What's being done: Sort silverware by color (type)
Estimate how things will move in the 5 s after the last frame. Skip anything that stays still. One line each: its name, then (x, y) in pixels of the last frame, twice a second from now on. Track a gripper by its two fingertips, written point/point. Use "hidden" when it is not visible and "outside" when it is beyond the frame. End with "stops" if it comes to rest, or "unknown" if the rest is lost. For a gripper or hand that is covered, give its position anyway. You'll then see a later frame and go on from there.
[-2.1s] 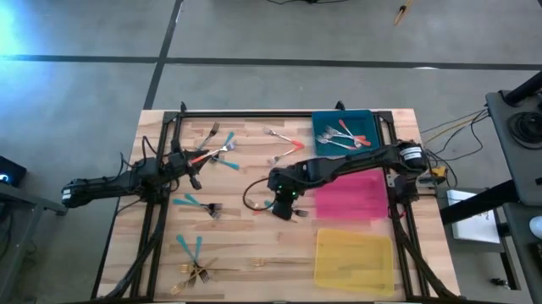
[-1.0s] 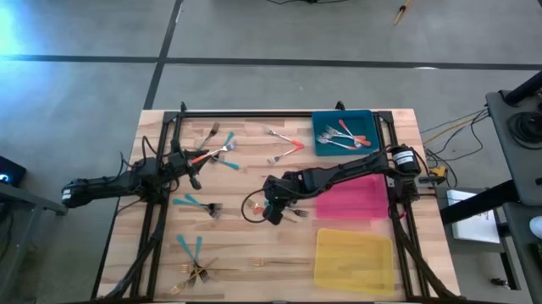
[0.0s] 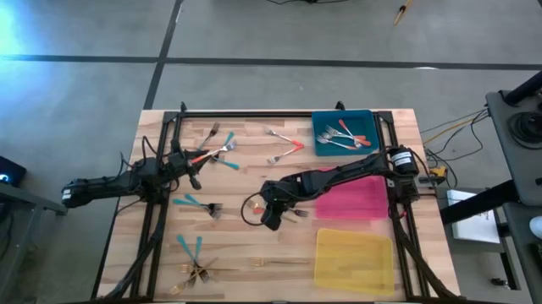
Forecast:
gold fork: (271, 211) (271, 211) (271, 211) (270, 211) (269, 210) (269, 210) (269, 210) (270, 209) (273, 205) (295, 197) (338, 192)
robot's right gripper: (265, 211)/(265, 209) (265, 208)/(266, 207) (265, 205)/(266, 204) (264, 209)/(268, 202) (272, 220)/(276, 215) (272, 220)/(275, 215) (275, 215)/(278, 209) (277, 216)/(280, 211) (280, 213)/(280, 213) (284, 206)/(284, 205) (338, 203)/(338, 202)

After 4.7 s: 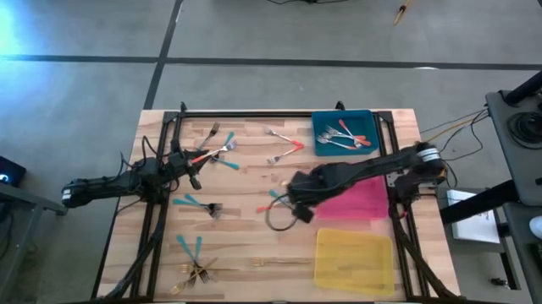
gold fork: (305, 193) (350, 192) (351, 195) (343, 199) stops
robot's right gripper: (309, 197)/(309, 197) (356, 199)/(356, 199) (359, 200)/(361, 197) (342, 204)/(346, 199) (320, 173)/(324, 168) (295, 179)/(298, 174) (287, 197)/(289, 192) (287, 206)/(290, 202) (289, 205)/(292, 201) (292, 207)/(294, 203) (292, 207)/(292, 207)

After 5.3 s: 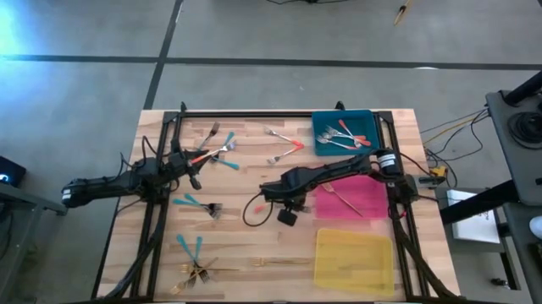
teal-handled fork: (290, 201) (301, 196) (318, 207) hidden (338, 259) stops
orange-handled fork: (275, 203) (263, 215) stops
robot's right gripper: (294, 205)/(294, 205) (306, 201)/(306, 201) (322, 213)/(322, 213) (346, 251)/(346, 251) (346, 263)/(349, 259) (316, 234)/(319, 227) (283, 206)/(283, 199) (275, 204)/(274, 198) (261, 214)/(260, 208) (263, 218)/(262, 212) (265, 218)/(264, 212)

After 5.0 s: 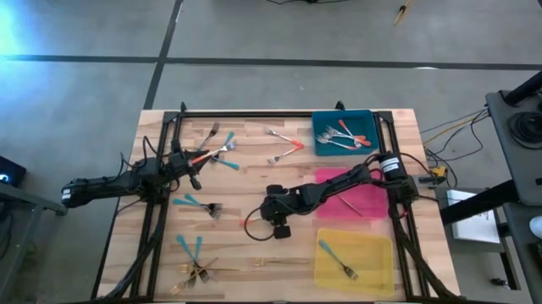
orange-handled fork: (261, 217) (261, 219) (262, 225) (264, 214) (266, 203) (283, 182) (305, 159) (326, 135) stops
robot's right gripper: (265, 218)/(264, 212) (265, 216)/(265, 215) (265, 223)/(264, 222) (266, 221)/(266, 220) (266, 207)/(266, 207) (305, 159)/(305, 158) (336, 125)/(336, 125) (338, 128)/(340, 126) (315, 158)/(317, 155) (299, 203)/(300, 198) (284, 232)/(285, 227)

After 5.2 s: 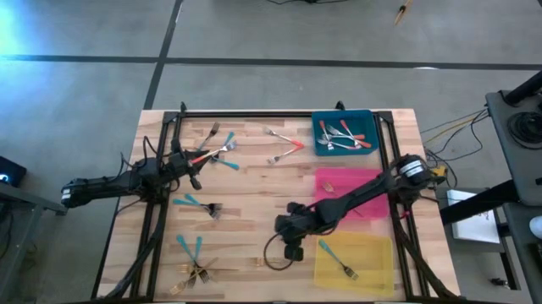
gold fork: (280, 262) (279, 261) (277, 261) (277, 258) hidden hidden (351, 189) (351, 192) (351, 195) stops
robot's right gripper: (280, 239)/(281, 234) (274, 259)/(274, 250) (273, 268)/(273, 258) (274, 262)/(274, 261) (280, 229)/(280, 229) (336, 185)/(336, 185) (351, 188)/(351, 187) (330, 192)/(333, 189) (283, 184)/(283, 180) (285, 165)/(285, 161) (284, 157)/(285, 153)

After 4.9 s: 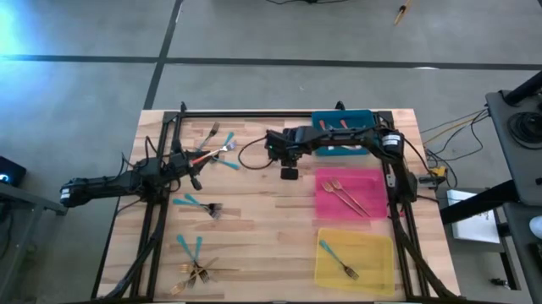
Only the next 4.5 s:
orange-handled fork: (285, 154) (285, 154) (285, 154) (291, 150) (312, 129) (342, 129) (345, 135) stops
robot's right gripper: (284, 159)/(285, 155) (285, 155)/(285, 151) (283, 156)/(283, 152) (282, 150)/(282, 150) (306, 127)/(306, 127) (344, 126)/(345, 125) (312, 133)/(316, 130) (285, 133)/(289, 130) (279, 132)/(283, 129) (281, 135)/(285, 132)

